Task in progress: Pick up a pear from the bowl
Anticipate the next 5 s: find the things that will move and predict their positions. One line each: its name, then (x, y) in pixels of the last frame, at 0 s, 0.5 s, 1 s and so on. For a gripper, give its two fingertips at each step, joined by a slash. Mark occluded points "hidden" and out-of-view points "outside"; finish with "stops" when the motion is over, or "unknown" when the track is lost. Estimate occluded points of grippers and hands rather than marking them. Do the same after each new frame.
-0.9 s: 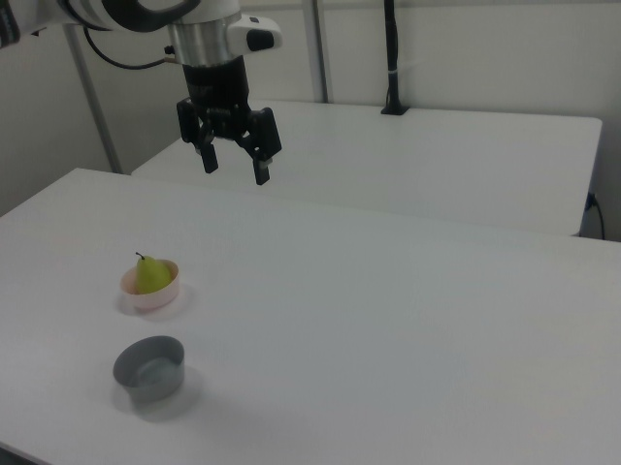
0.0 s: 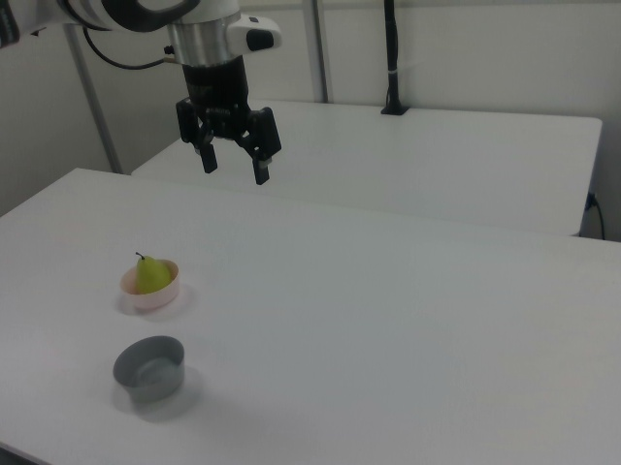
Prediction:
green pear: (152, 277) (152, 277) (152, 277) (152, 277) (152, 277) (152, 277) (153, 277) (154, 277) (155, 276) (152, 248) (175, 222)
gripper: (262, 181)/(215, 171) (251, 177)/(203, 168) (246, 178)/(199, 169) (217, 180)/(168, 175) (153, 186)/(108, 186) (166, 231)/(124, 232) (169, 260)/(128, 262) (173, 274)/(135, 279) (168, 276)/(141, 280) (165, 259)/(138, 263) (161, 202)/(131, 205)

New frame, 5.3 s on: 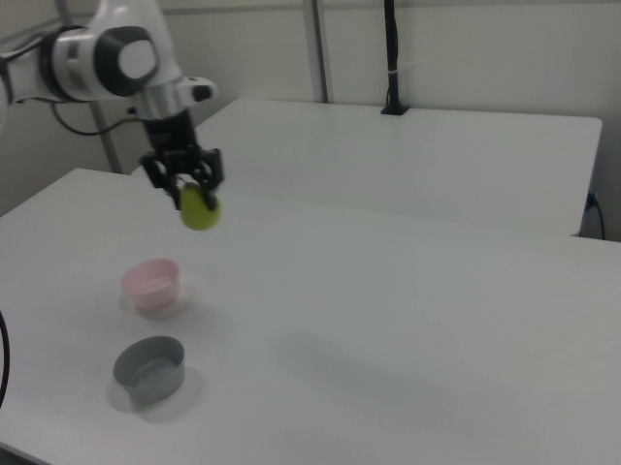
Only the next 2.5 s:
green pear: (200, 206) (255, 236) (259, 280) (261, 292) (262, 299) (263, 303)
gripper: (210, 208)/(181, 208) (267, 238)/(237, 237) (273, 282)/(243, 280) (279, 300)/(246, 299) (283, 243)/(241, 243) (262, 209)/(218, 205)

